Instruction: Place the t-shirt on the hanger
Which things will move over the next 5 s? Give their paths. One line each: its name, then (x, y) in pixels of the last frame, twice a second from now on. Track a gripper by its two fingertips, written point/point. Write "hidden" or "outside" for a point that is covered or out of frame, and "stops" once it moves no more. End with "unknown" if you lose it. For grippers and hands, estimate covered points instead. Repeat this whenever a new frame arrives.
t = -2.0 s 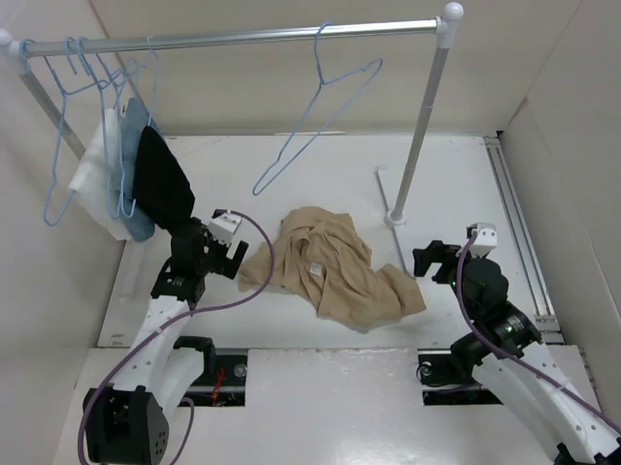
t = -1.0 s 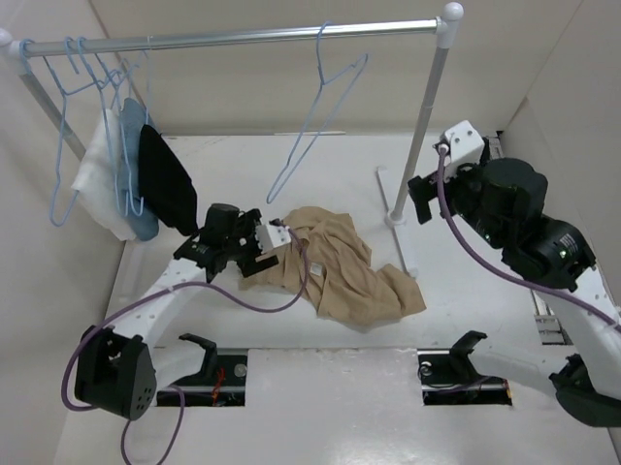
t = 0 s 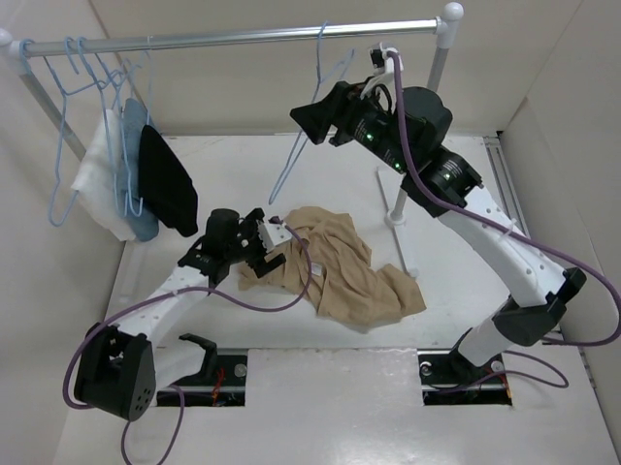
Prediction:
light blue wire hanger: (312, 112) (331, 112) (340, 98) (338, 134) (339, 199) (330, 226) (325, 240) stops
robot's left gripper: (267, 229)/(281, 258) (265, 227)/(280, 257) (266, 227)/(281, 257) (271, 206)/(283, 241) (275, 180)/(292, 222) (296, 192)/(303, 232) (303, 218)/(304, 221) (306, 213)/(308, 234) (312, 219)/(312, 222) stops
robot's right gripper: (292, 110)/(313, 104) (311, 109)/(315, 108) (324, 103)/(324, 103) (330, 151)/(330, 151) (341, 220)/(341, 220) (328, 248)/(328, 248) (330, 250)/(330, 250) (328, 244)/(328, 244) (322, 238)/(322, 238) (328, 229)/(336, 215) (315, 231)/(324, 206)

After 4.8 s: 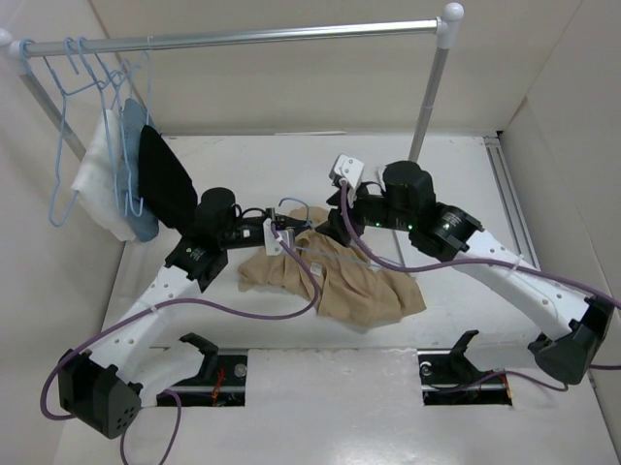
light blue wire hanger: (324, 242) (320, 233) (333, 233) (363, 230) (380, 229) (378, 242) (383, 267) (373, 267) (356, 258) (354, 254) (346, 253)
robot's left gripper: (312, 223)/(312, 225) (312, 221)/(312, 223) (310, 200)/(315, 239) (296, 205)/(305, 222) (292, 232)/(304, 243) (292, 236)/(293, 237) (294, 220)/(295, 221) (294, 223)/(295, 224) (313, 208)/(314, 210) (325, 224)/(326, 225) (337, 220)/(339, 246)
robot's right gripper: (315, 227)/(326, 202) (317, 226)/(321, 216) (326, 224)/(326, 224) (365, 228)/(365, 228) (388, 226)/(388, 226) (380, 235)/(380, 235) (387, 265)/(387, 265) (374, 259)/(374, 259) (354, 254)/(354, 254) (355, 252)/(355, 252) (344, 239)/(344, 239)

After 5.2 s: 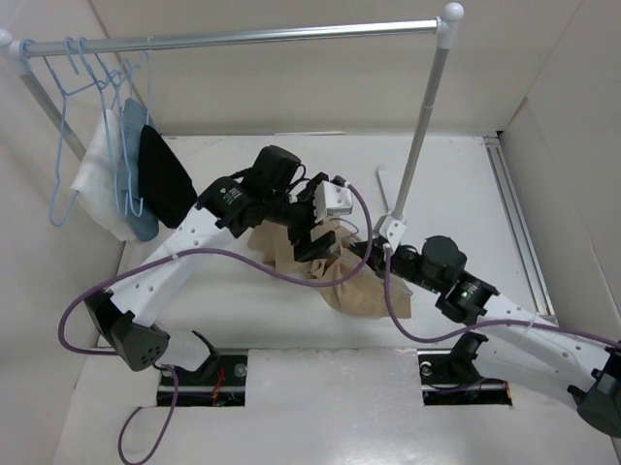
light blue wire hanger: (343, 253) (343, 251) (340, 246) (328, 226) (310, 208) (310, 200) (306, 195) (291, 185) (296, 186) (300, 218) (312, 220)
tan t-shirt: (335, 262) (337, 262) (336, 263) (331, 263) (326, 261) (324, 260) (321, 256) (313, 249) (312, 248) (310, 252) (318, 251)
robot's left gripper: (328, 216)/(331, 256) (307, 204)/(312, 247) (316, 236)/(316, 239) (305, 233)/(306, 235) (289, 222)/(290, 223) (288, 217)/(289, 218) (286, 210)/(287, 211) (274, 200)/(275, 201) (276, 201)/(277, 202) (272, 226)/(273, 228) (276, 219)/(277, 221)
robot's right gripper: (348, 246)/(348, 246) (346, 246)/(346, 246) (348, 242)/(348, 242) (352, 192)/(386, 167) (344, 233)/(351, 228) (314, 250)/(324, 242) (307, 253)/(317, 245) (315, 250)/(324, 245) (325, 246)/(325, 246) (378, 219)/(378, 219) (401, 222)/(401, 222)

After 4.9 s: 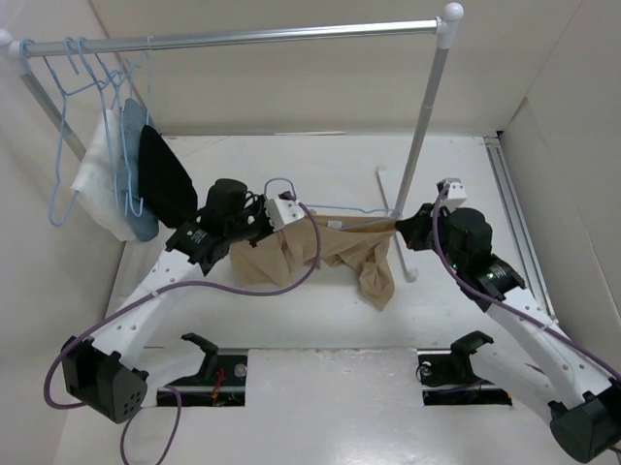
light blue wire hanger: (311, 220) (318, 225) (317, 210) (319, 210) (328, 224) (339, 222) (332, 234) (332, 235) (338, 221) (370, 224) (382, 201)
tan t-shirt: (317, 251) (321, 249) (323, 243) (326, 240) (335, 245) (332, 241) (326, 253) (327, 252) (328, 249) (356, 250) (365, 239)
robot's left gripper: (274, 218)/(275, 220) (276, 218)/(277, 220) (276, 206)/(277, 208) (277, 212)/(278, 214) (283, 218)/(284, 220) (303, 218)/(304, 220) (303, 235)/(304, 237) (304, 232)/(305, 234) (291, 217)/(292, 220) (264, 184)/(277, 210) (273, 175)/(288, 214)
robot's right gripper: (399, 222)/(399, 222) (403, 215)/(403, 215) (414, 216)/(414, 216) (413, 215)/(413, 215) (395, 211)/(395, 211) (361, 216)/(361, 216) (367, 219)/(388, 193) (338, 234)/(346, 209) (345, 218)/(345, 218) (385, 222)/(385, 222) (399, 197)/(399, 197)

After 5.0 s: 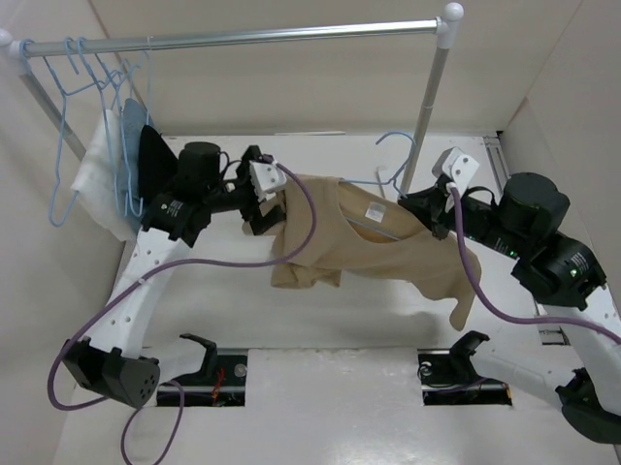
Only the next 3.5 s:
light blue wire hanger: (382, 201) (386, 190) (406, 130) (409, 93) (398, 98) (399, 103) stops
tan t-shirt: (365, 239) (368, 233) (384, 191) (389, 164) (382, 169) stops
robot's left gripper: (274, 176)/(288, 215) (267, 181)/(289, 214) (238, 156)/(275, 175) (243, 172)/(278, 190) (244, 180)/(278, 198) (244, 181)/(278, 200) (232, 209)/(267, 223) (217, 231)/(252, 237)
robot's right gripper: (399, 197)/(399, 197) (406, 187)/(406, 187) (450, 105)/(450, 105) (419, 88)/(419, 88) (403, 104)/(415, 99) (417, 127)/(465, 104) (366, 243)/(385, 204) (358, 299)/(376, 272)

